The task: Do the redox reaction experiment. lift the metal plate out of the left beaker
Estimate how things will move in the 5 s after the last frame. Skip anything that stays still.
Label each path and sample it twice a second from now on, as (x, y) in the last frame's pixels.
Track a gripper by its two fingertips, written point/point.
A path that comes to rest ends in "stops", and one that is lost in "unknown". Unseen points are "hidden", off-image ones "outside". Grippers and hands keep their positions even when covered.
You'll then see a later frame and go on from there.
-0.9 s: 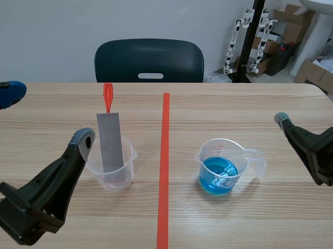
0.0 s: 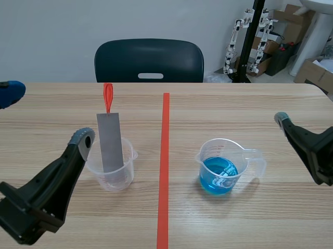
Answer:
robot's left gripper: (11, 86)/(74, 121) outside/(54, 126) outside/(33, 172) outside/(28, 221) outside outside outside outside stops
robot's right gripper: (285, 114)/outside (287, 112)/outside (243, 106)/(281, 75) (212, 97)/(246, 67) (172, 105)/(204, 76) (143, 111)/(174, 87) (111, 122)/(142, 96) (98, 125)/(131, 103) (86, 131)/(121, 110) (83, 132)/(118, 110) (93, 125)/(108, 116)

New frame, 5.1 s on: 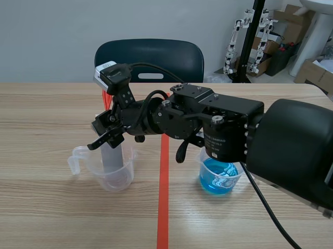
metal plate with red loop: (110, 145) (105, 147) (106, 148) (100, 129) (82, 111) (74, 85) (66, 59) (67, 60) (67, 60) (67, 60) (70, 62)
robot's right gripper: (96, 123)/(105, 118) (94, 123)/(95, 123) (91, 127)/(92, 127) (83, 107)/(83, 107) (64, 75)/(65, 74) (46, 21)/(46, 21) (39, 21)/(39, 20) (40, 22)/(40, 22) (40, 22)/(40, 22) (40, 22)/(41, 22) (42, 25)/(43, 25)

